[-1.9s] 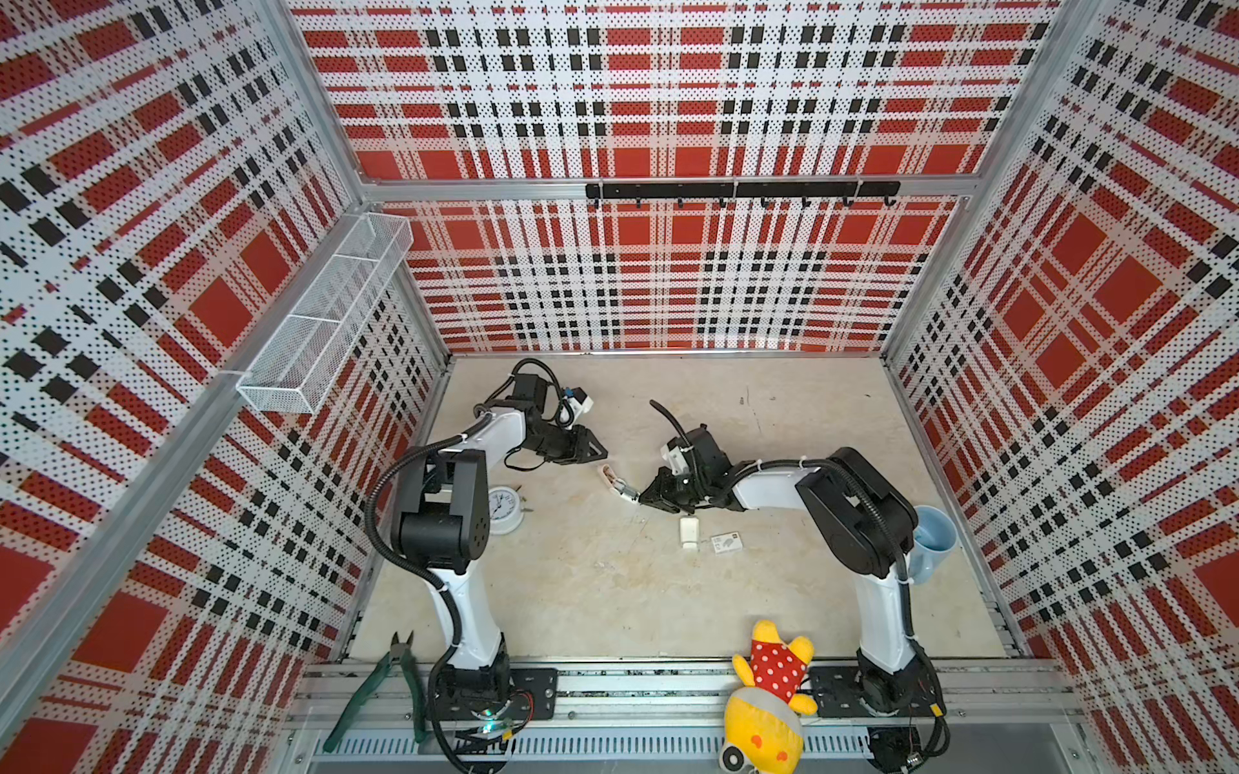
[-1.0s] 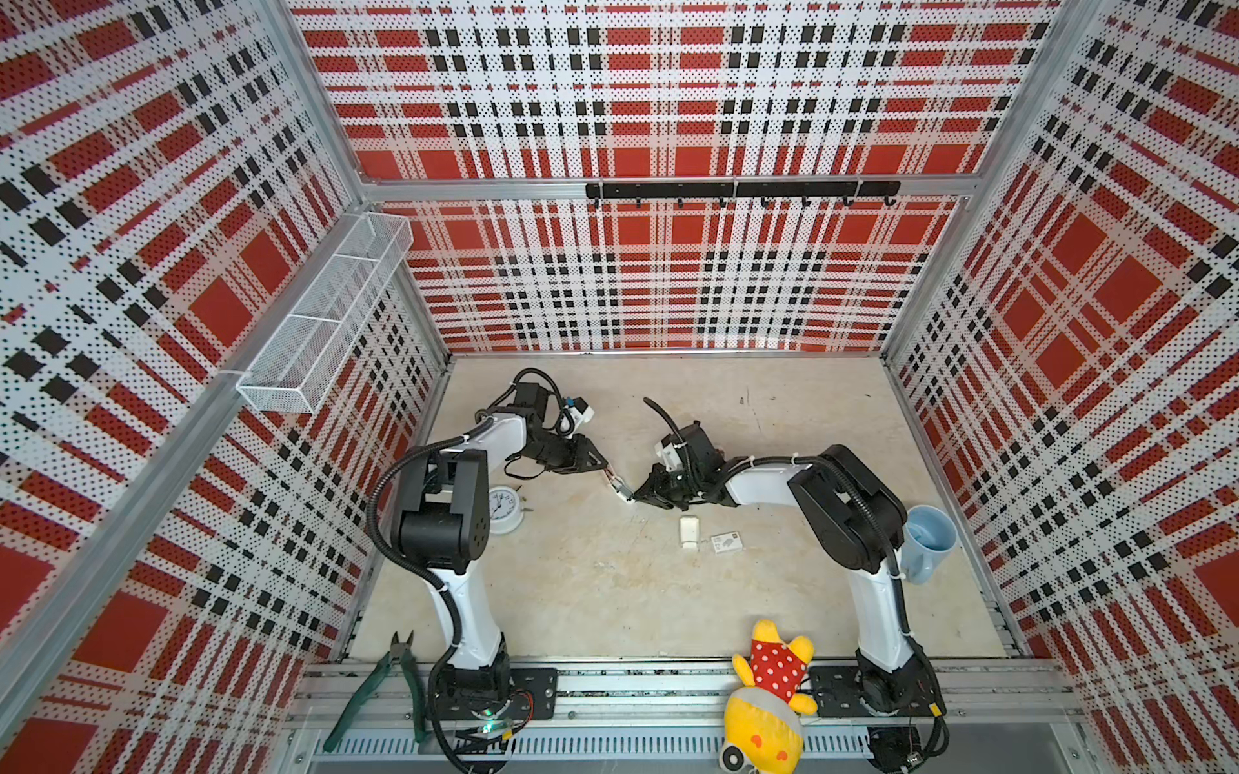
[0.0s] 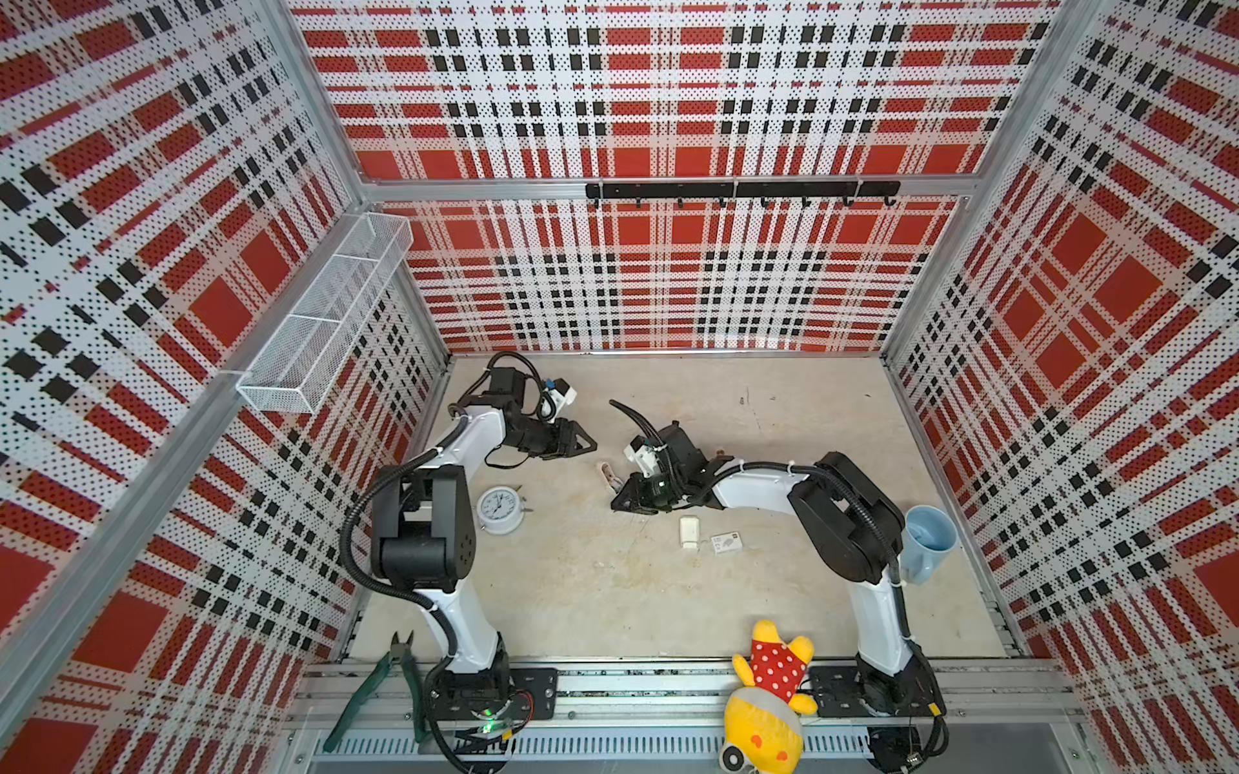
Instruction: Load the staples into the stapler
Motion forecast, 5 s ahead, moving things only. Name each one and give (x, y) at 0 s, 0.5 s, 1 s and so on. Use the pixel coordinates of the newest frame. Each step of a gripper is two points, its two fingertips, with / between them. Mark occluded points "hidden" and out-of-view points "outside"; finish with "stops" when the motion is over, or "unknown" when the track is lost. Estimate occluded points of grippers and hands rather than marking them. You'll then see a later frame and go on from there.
robot's left gripper: (582, 450)/(596, 448) (573, 438)/(589, 436) (573, 431)/(588, 429) (572, 431)/(587, 430) (572, 444)/(585, 455) (579, 466)/(585, 484) (587, 468)/(592, 488) (594, 467)/(596, 485) (599, 474)/(600, 486) stops
robot's right gripper: (613, 506)/(617, 507) (615, 502)/(619, 503) (618, 508)/(622, 508) (623, 504)/(628, 504) (627, 508)/(632, 509) (643, 509)/(647, 510) (643, 494)/(646, 496) (644, 497)/(647, 498) (645, 497)/(648, 499) (644, 493)/(646, 495) (642, 481)/(645, 483)

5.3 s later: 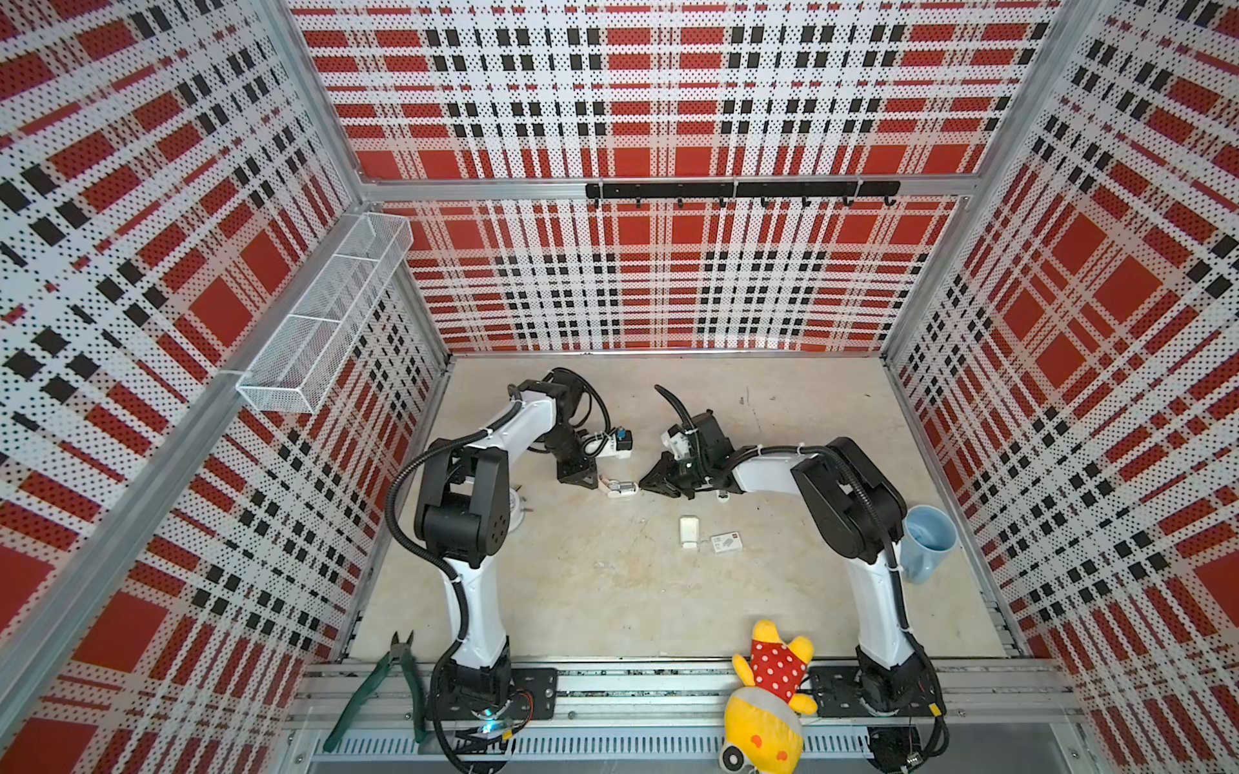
robot's left gripper: (595, 478)/(596, 488) (595, 480)/(595, 488) (596, 480)/(596, 488) (599, 480)/(600, 488) (603, 479)/(604, 487) (616, 479)/(617, 488) (623, 484)/(624, 497) (623, 486)/(627, 502) (625, 479)/(631, 495) stops

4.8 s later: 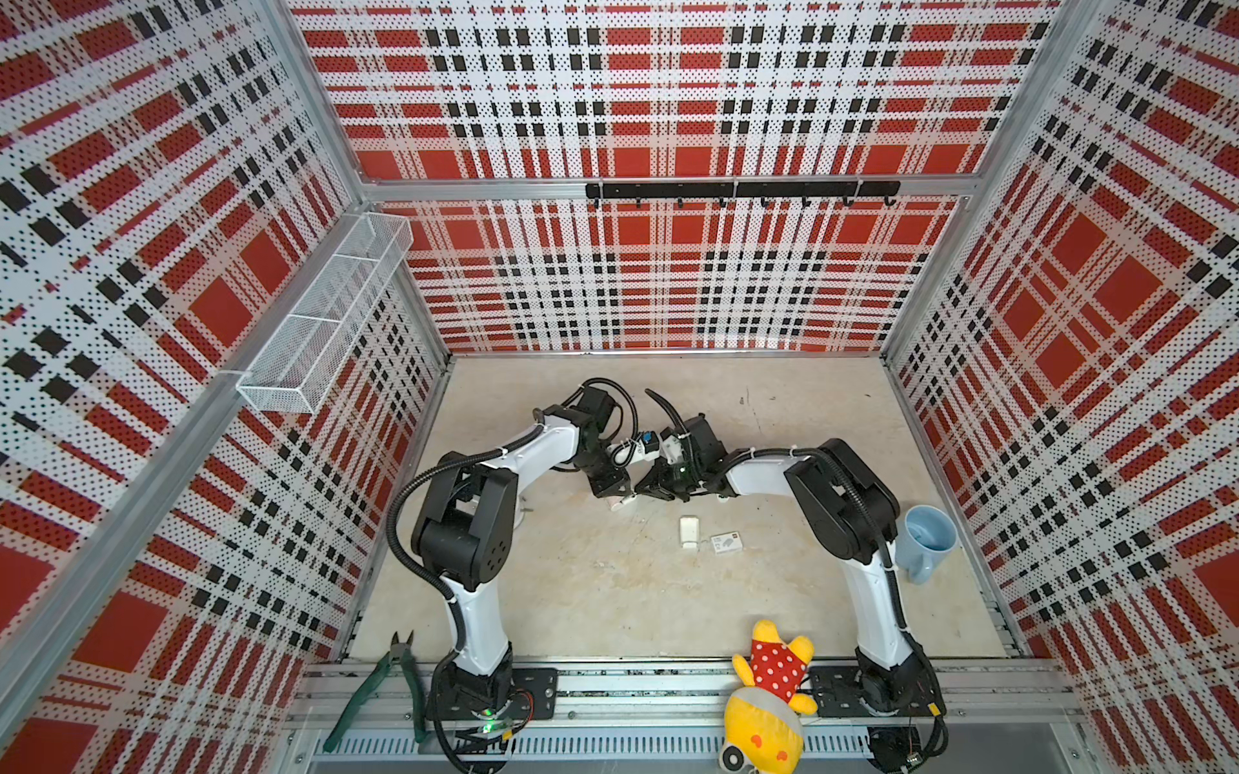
robot's right gripper: (635, 491)/(636, 492) (635, 492)/(636, 492) (635, 492)/(636, 492) (635, 492)/(636, 493) (636, 493)/(638, 494) (645, 493)/(647, 493) (660, 487)/(663, 489) (672, 462)/(676, 463) (687, 431)/(690, 431) (724, 453)/(727, 454) (729, 464)/(733, 465)

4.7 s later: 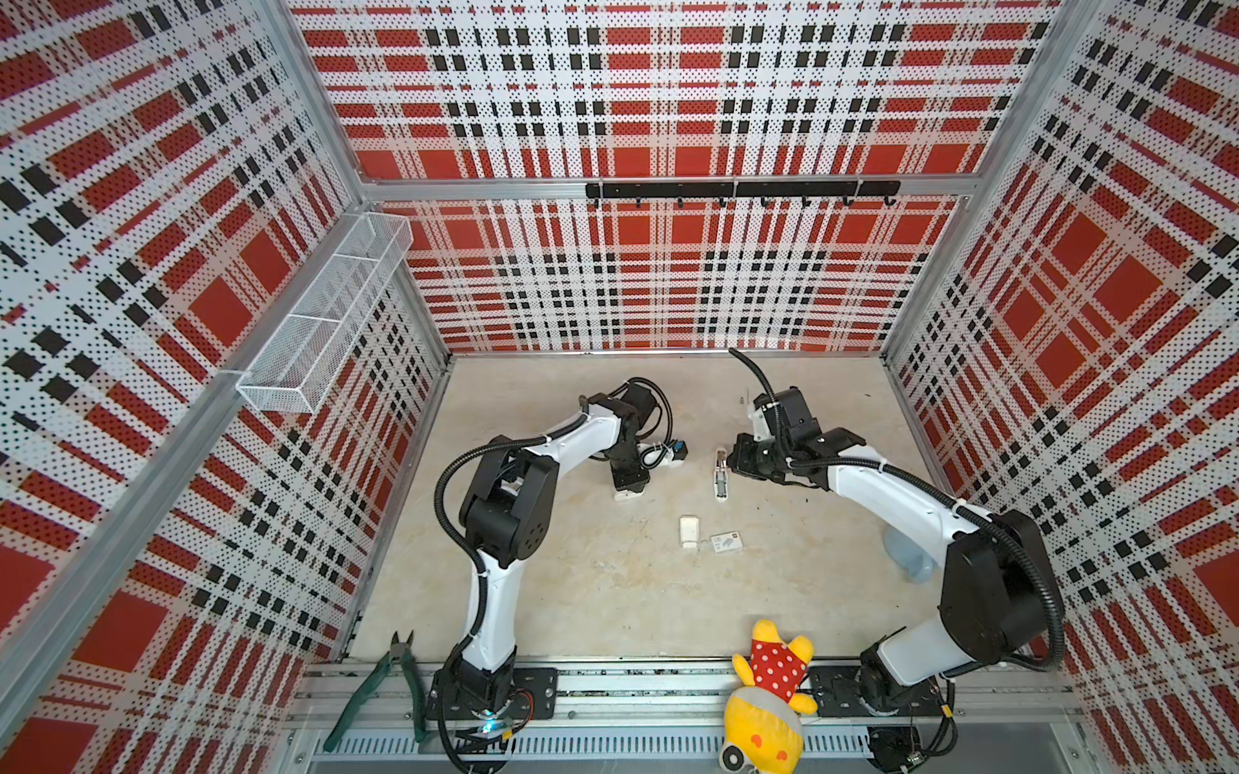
small pink stapler: (627, 493) (619, 496) (611, 497) stops
small pink stapler: (720, 476) (720, 476) (720, 476) (720, 476) (720, 476) (720, 476) (717, 475) (713, 474) (700, 474) (686, 474) (680, 473)
robot's left gripper: (634, 484)/(636, 492) (632, 484)/(633, 491) (617, 487)/(619, 495) (614, 483)/(616, 491) (609, 488)/(612, 500) (607, 476)/(614, 498) (608, 435)/(618, 460) (594, 415)/(609, 441) (588, 420)/(604, 445) (582, 420)/(598, 444) (599, 399)/(619, 420)
robot's right gripper: (727, 461)/(731, 462) (730, 465)/(734, 466) (730, 465)/(734, 467) (730, 464)/(734, 466) (730, 465)/(735, 467) (726, 472)/(743, 476) (717, 483)/(738, 485) (703, 479)/(721, 478) (698, 483)/(712, 480) (671, 482)/(686, 475) (688, 466)/(701, 464)

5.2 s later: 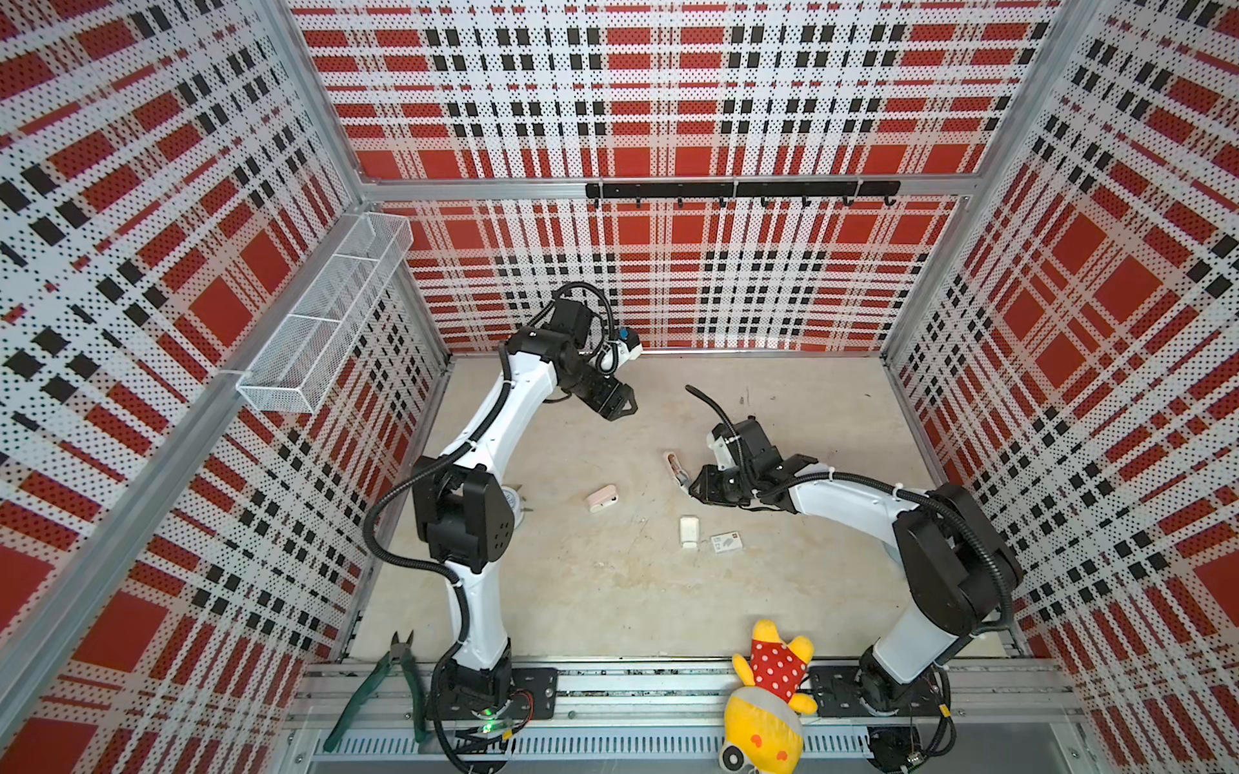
robot's left gripper: (611, 393)/(633, 411) (617, 400)/(640, 413) (619, 400)/(641, 413) (618, 432)/(638, 446) (651, 473)/(667, 496) (651, 469)/(665, 490) (655, 474)/(665, 490) (659, 469)/(668, 483) (662, 470)/(668, 480) stops
robot's right gripper: (690, 489)/(699, 490) (682, 498)/(690, 500) (687, 490)/(694, 492) (693, 475)/(700, 476) (715, 469)/(720, 472) (705, 472)/(711, 475) stops

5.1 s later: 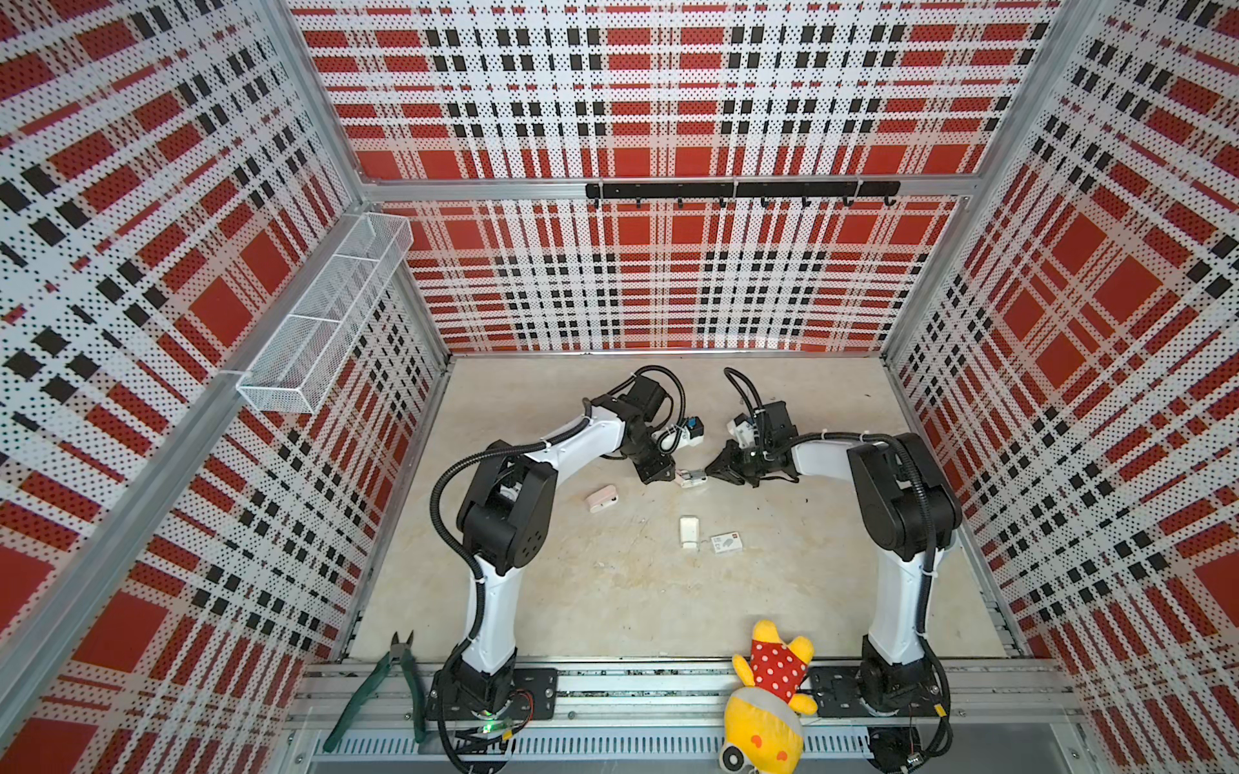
robot's left gripper: (669, 470)/(672, 478) (670, 470)/(674, 478) (673, 471)/(676, 478) (681, 468)/(684, 476) (693, 467)/(696, 475) (695, 470)/(698, 477) stops
robot's right gripper: (705, 472)/(707, 473) (704, 473)/(705, 473) (704, 472)/(704, 472) (703, 471)/(703, 471) (704, 471)/(704, 471) (708, 472)/(708, 472) (748, 470)/(748, 470) (779, 451)/(780, 452) (791, 469)/(792, 469) (793, 482)/(794, 482) (795, 488)/(796, 489)

